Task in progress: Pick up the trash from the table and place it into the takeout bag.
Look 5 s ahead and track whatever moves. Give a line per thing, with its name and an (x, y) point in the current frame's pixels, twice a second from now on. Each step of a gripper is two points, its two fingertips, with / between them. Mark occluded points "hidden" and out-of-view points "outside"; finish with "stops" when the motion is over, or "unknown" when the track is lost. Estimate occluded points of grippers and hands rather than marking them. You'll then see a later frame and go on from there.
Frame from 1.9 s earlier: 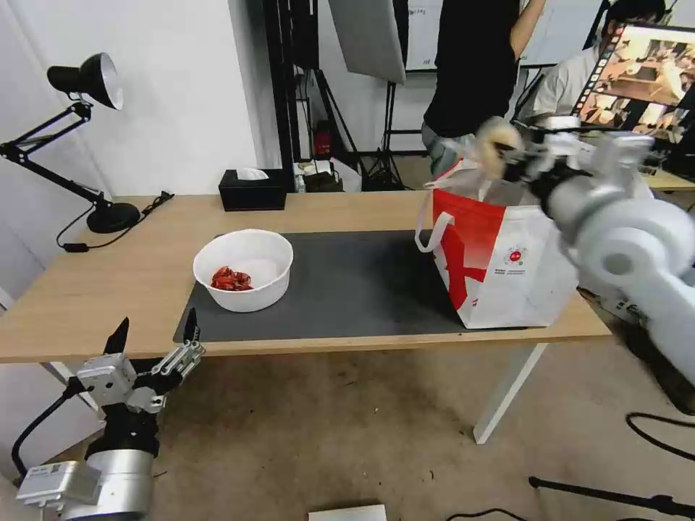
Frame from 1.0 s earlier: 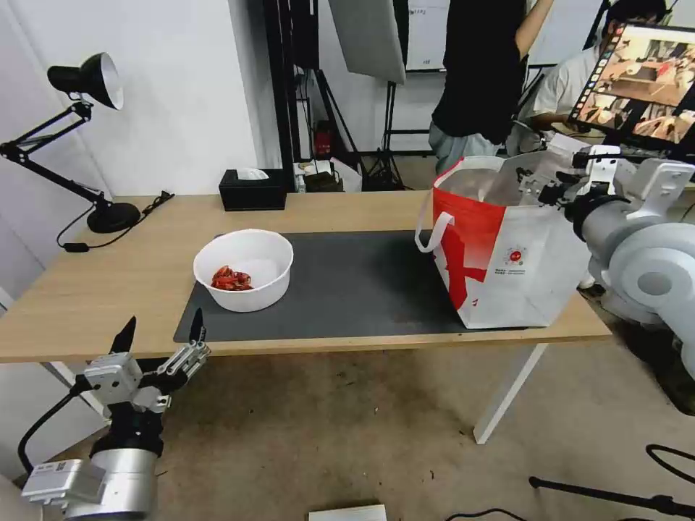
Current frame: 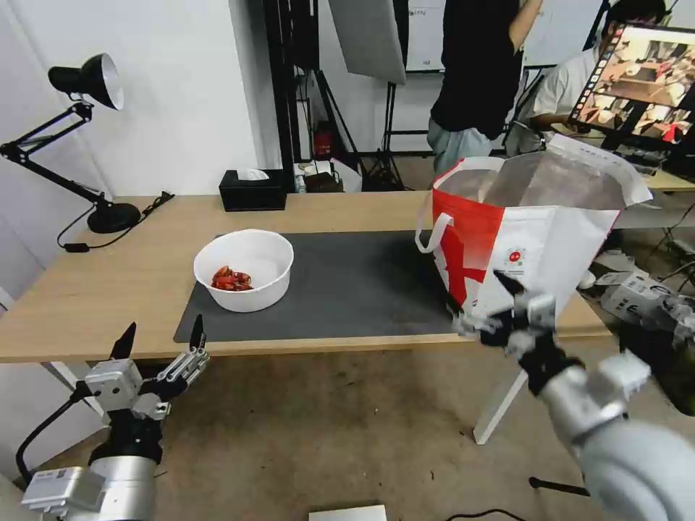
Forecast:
robot's left gripper: (131, 328)/(200, 318) (134, 332)/(202, 321) (137, 330)/(205, 320) (140, 329)/(207, 320) (143, 325)/(209, 318) (139, 297)/(200, 286) (193, 269)/(240, 263) (187, 270)/(232, 267) (183, 269)/(226, 267) (195, 269)/(214, 268) (215, 271)/(215, 271)
robot's right gripper: (498, 278)/(444, 294) (538, 316)/(475, 328) (541, 315)/(477, 325) (537, 316)/(474, 326) (531, 318)/(470, 327) (511, 316)/(454, 329) (508, 324)/(452, 336) (502, 324)/(448, 335) (500, 324)/(448, 332) (504, 324)/(451, 330) (508, 325)/(455, 331)

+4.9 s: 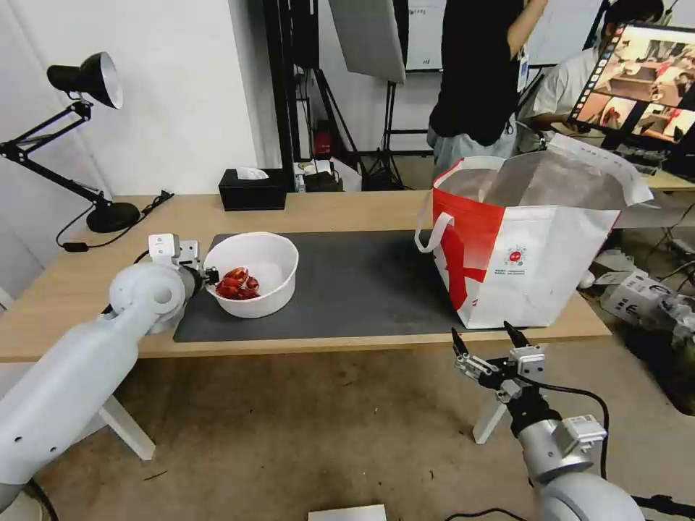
white bowl with red food scraps: (251, 275) (276, 256) (355, 199) (427, 149) (484, 138) (516, 130) (530, 141) (535, 154) (529, 181) (515, 213) hidden
robot's left gripper: (212, 272)/(213, 272) (234, 240)/(234, 240) (298, 184)/(298, 184) (371, 127)/(371, 127) (423, 116)/(423, 116) (448, 107)/(448, 107) (471, 123)/(471, 123) (466, 122)/(467, 122) (478, 158)/(482, 158) (459, 155)/(494, 157) (444, 155)/(501, 157)
robot's right gripper: (507, 325)/(454, 330) (508, 330)/(456, 335) (510, 336)/(458, 341) (508, 339)/(457, 343) (507, 342)/(456, 346) (505, 344)/(454, 348) (506, 345)/(454, 348) (500, 349)/(448, 352) (501, 348)/(449, 351) (497, 350)/(446, 353) (493, 351)/(442, 355)

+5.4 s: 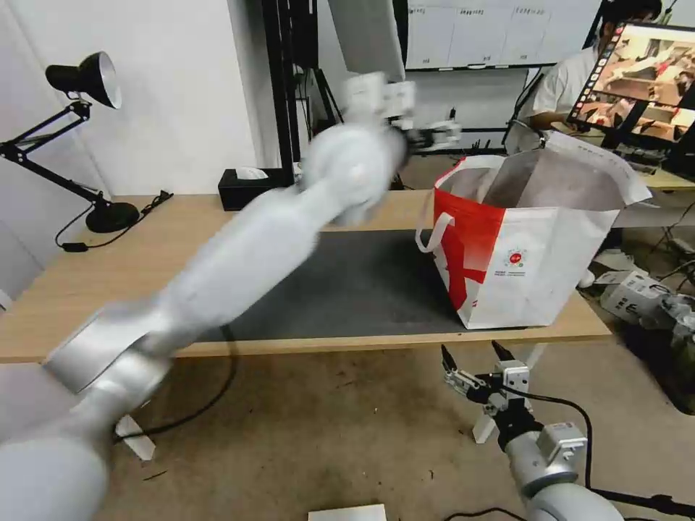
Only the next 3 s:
robot's left gripper: (393, 132)/(449, 125) (214, 181)/(269, 184) (134, 301)/(201, 297) (129, 342)/(201, 334) (134, 351)/(204, 343) (149, 362)/(215, 351) (155, 364)/(220, 352)
robot's right gripper: (495, 344)/(444, 347) (514, 327)/(460, 330) (543, 314)/(480, 320) (539, 317)/(473, 325) (537, 324)/(470, 332) (529, 327)/(463, 336) (531, 328)/(464, 337)

